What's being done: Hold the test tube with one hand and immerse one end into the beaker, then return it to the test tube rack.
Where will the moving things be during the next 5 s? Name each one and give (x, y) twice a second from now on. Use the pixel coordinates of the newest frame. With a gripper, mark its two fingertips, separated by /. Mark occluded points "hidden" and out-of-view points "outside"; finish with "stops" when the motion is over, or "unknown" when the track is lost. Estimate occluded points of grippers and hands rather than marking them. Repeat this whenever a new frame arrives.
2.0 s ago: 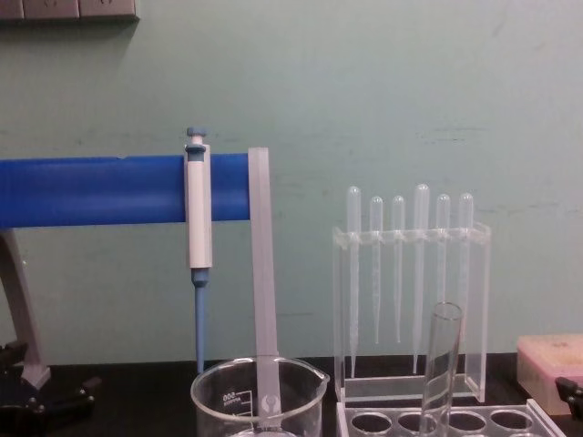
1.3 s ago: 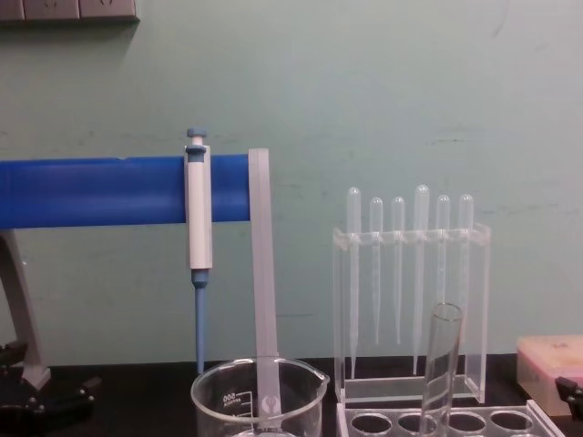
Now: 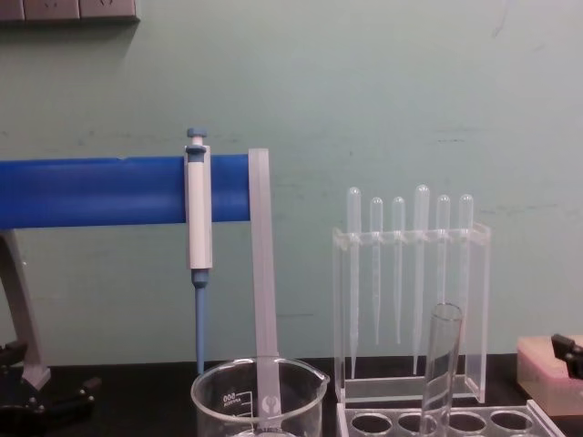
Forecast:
glass test tube: (436, 408) (436, 408) (436, 408) (436, 408) (436, 408) (436, 408) (436, 408) (436, 408) (436, 406) (441, 401) (436, 364)
robot's right gripper: (562, 348)/outside outside outside/(574, 371) (487, 424)/(496, 341) (441, 412)/(459, 339) (421, 401)/(442, 331) (397, 387)/(420, 320) (398, 384)/(419, 322) (404, 366)/(414, 335) (410, 358)/(415, 342) (404, 321)/(409, 307)

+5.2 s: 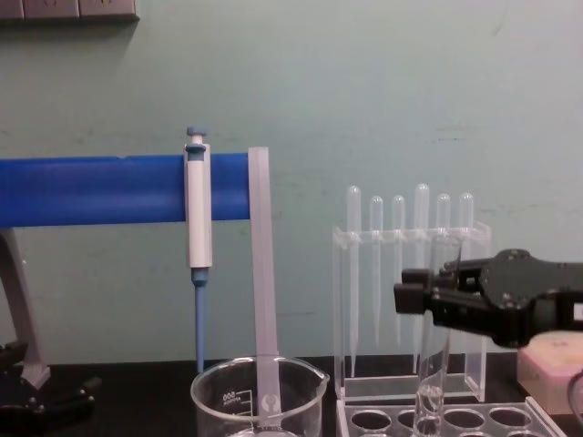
glass test tube: (435, 349) (417, 297) (383, 223) (301, 191) (281, 271) (278, 332) (276, 357) stops
robot's right gripper: (403, 300)/(408, 288) (383, 231)/(389, 222) (349, 157)/(356, 150) (263, 125)/(271, 119) (245, 206)/(252, 197) (240, 288)/(248, 277) (239, 307)/(247, 295) stops

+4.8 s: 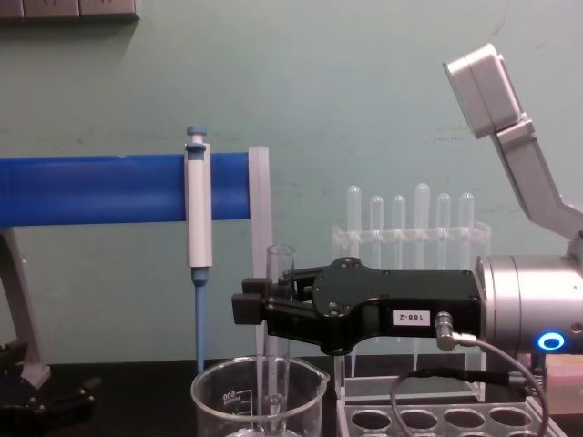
glass test tube: (277, 361) (277, 361) (277, 361) (277, 361) (277, 361) (277, 361) (277, 361) (277, 361) (277, 361) (276, 356) (272, 331)
robot's right gripper: (241, 308)/(248, 295) (241, 308)/(248, 295) (241, 307)/(248, 295) (241, 307)/(248, 295) (241, 307)/(248, 295) (241, 307)/(248, 295) (241, 307)/(248, 295) (241, 308)/(248, 295) (241, 307)/(248, 295) (240, 306)/(248, 294) (237, 275)/(244, 264)

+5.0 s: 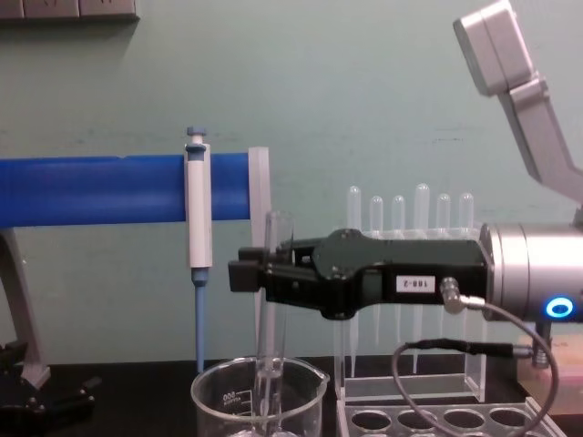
glass test tube: (272, 331) (272, 289) (281, 239) (341, 208) (398, 215) (452, 248) (471, 278) (473, 301) (462, 316) (453, 324) (449, 341)
robot's right gripper: (237, 275)/(244, 264) (235, 222)/(242, 212) (245, 174)/(252, 166) (293, 127)/(299, 120) (383, 139)/(387, 132) (425, 176)/(429, 166) (437, 214)/(442, 203) (443, 237)/(448, 225) (430, 252)/(435, 240) (419, 260)/(424, 248) (418, 281)/(423, 268)

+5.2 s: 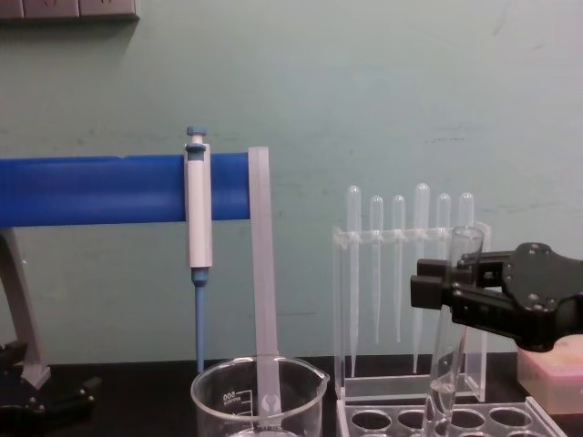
glass test tube: (448, 351) (447, 370) (446, 390) (448, 393) (448, 399) (448, 404) stops
robot's right gripper: (418, 292)/(423, 279) (416, 324)/(420, 308) (415, 342)/(419, 326) (420, 345)/(424, 329) (419, 352)/(423, 335) (422, 358)/(427, 341) (419, 361)/(426, 336) (409, 375)/(427, 316) (428, 281)/(461, 211) (519, 235)/outside (513, 302)/outside

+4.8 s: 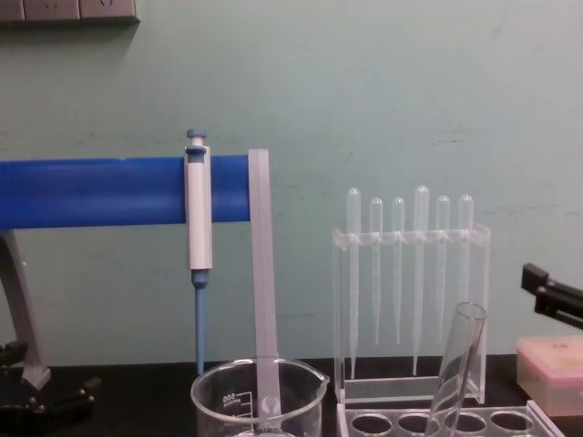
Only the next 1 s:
robot's right gripper: (529, 277)/outside (507, 329)/(581, 308) (504, 329)/(578, 309)

